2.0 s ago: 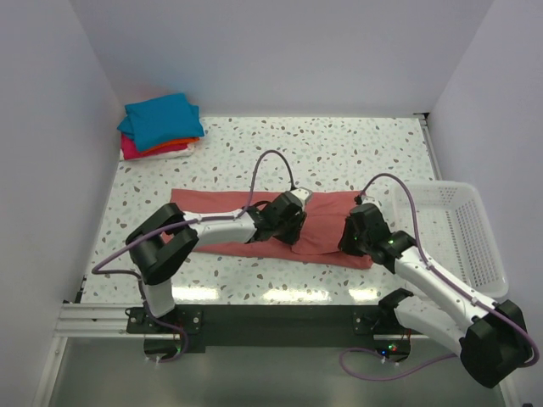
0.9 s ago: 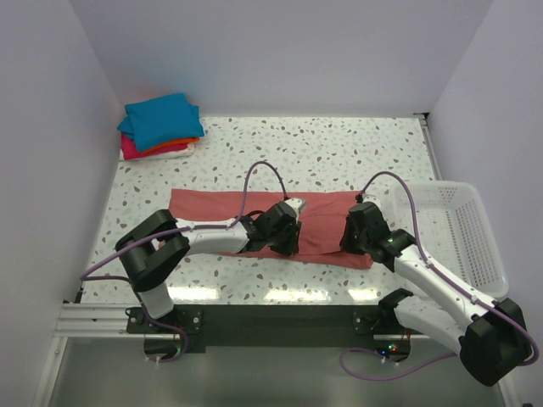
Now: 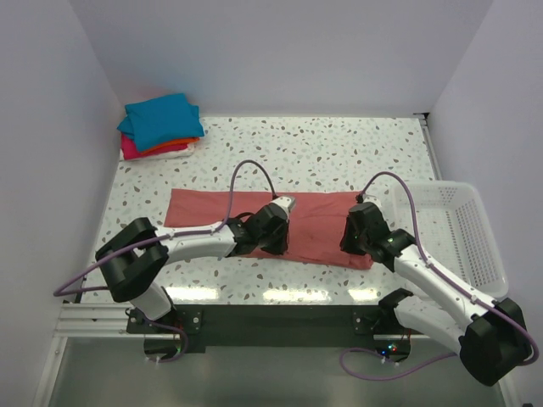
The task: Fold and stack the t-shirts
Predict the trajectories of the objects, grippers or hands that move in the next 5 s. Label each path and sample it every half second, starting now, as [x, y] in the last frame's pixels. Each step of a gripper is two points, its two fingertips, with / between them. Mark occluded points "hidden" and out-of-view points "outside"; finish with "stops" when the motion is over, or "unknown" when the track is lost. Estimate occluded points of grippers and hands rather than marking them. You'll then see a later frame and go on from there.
salmon-red t-shirt: [271, 226] [271, 226] [268, 213] [273, 212] [281, 210] [286, 209] [294, 208] stops
robot's left gripper: [285, 246]/[286, 247] [251, 221]/[259, 222] [233, 225]/[236, 225] [277, 226]/[293, 229] [246, 241]/[253, 243] [251, 253]/[253, 254] [266, 248]/[278, 252] [245, 251]/[257, 254] [239, 265]/[252, 268] [243, 274]/[249, 275] [245, 279]/[245, 279]
robot's right gripper: [341, 244]/[345, 244] [335, 244]/[345, 246] [328, 199]/[337, 202] [308, 146]/[327, 148] [318, 155]/[334, 157] [311, 158]/[320, 159] [307, 146]/[328, 147] [313, 187]/[336, 191] [316, 262]/[334, 265] [306, 287]/[321, 290] [307, 291]/[315, 293]

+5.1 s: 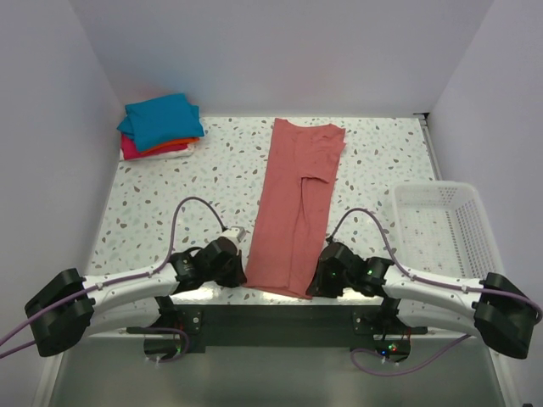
salmon-red t-shirt: [295, 208] [298, 199] [300, 188] [302, 179] [302, 178] [302, 176] [302, 175] [302, 175] [303, 174] [298, 174] [291, 180]
robot's left gripper: [245, 280]/[245, 280] [255, 259]/[255, 259] [267, 217]/[267, 217] [271, 185]/[271, 185] [270, 173]/[276, 171] [272, 172]/[274, 172] [294, 196]/[294, 196] [290, 173]/[291, 173] [277, 171]/[289, 170] [270, 163]/[278, 163] [269, 183]/[271, 183]
robot's right gripper: [307, 293]/[311, 294] [316, 280]/[316, 280] [327, 233]/[327, 233] [329, 203]/[329, 203] [327, 182]/[337, 187] [321, 185]/[328, 187] [311, 198]/[315, 198] [318, 177]/[322, 178] [315, 178]/[323, 180] [304, 178]/[316, 179] [298, 184]/[309, 186]

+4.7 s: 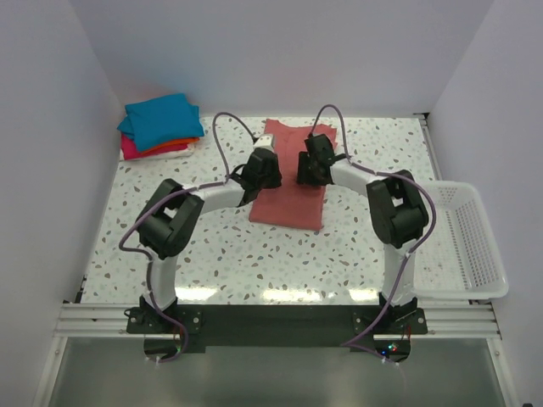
salmon-red t-shirt: [294, 176] [288, 184] [286, 201] [286, 218] [286, 218] [286, 218] [286, 218] [286, 220] [284, 230] [286, 219] [288, 203]
robot's left gripper: [275, 175]/[280, 175] [263, 194]/[264, 194] [250, 233]/[251, 233] [243, 232]/[248, 231] [237, 237]/[253, 237] [238, 264]/[253, 265] [242, 265]/[253, 265] [247, 267]/[248, 267] [246, 279]/[247, 279] [251, 250]/[252, 250] [256, 199]/[257, 199]
robot's right gripper: [299, 182]/[310, 183] [297, 191]/[308, 193] [297, 218]/[307, 220] [312, 221]/[323, 224] [322, 239]/[333, 242] [313, 280]/[323, 285] [311, 275]/[318, 280] [314, 276]/[314, 276] [312, 287]/[312, 287] [319, 259]/[319, 259] [327, 207]/[327, 207]

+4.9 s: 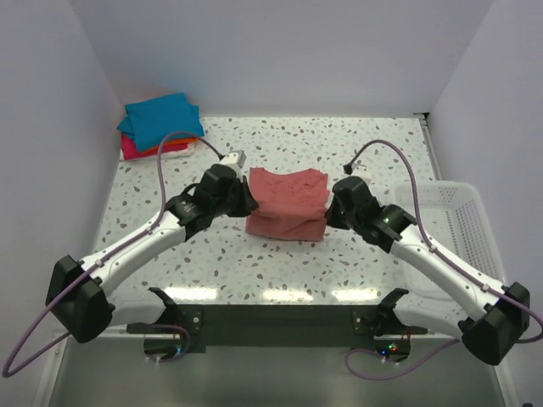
salmon-red t-shirt: [288, 204] [288, 195] [288, 195] [288, 194] [287, 190] [275, 176] [232, 138] [219, 124] [212, 106] [192, 98] [182, 103]
robot's left gripper: [255, 205]/[256, 205] [255, 163]/[262, 162] [236, 156]/[257, 152] [243, 188]/[265, 187] [258, 186]/[274, 186] [256, 163]/[257, 163] [215, 121]/[216, 121] [204, 104]/[204, 104] [198, 88]/[198, 88] [156, 85]/[157, 85] [120, 107]/[146, 96]
robot's right gripper: [327, 215]/[327, 215] [324, 167]/[326, 167] [315, 168]/[333, 172] [317, 196]/[327, 198] [315, 192]/[325, 194] [312, 184]/[329, 187] [310, 189]/[328, 191] [309, 191]/[326, 193] [309, 191]/[326, 193] stops

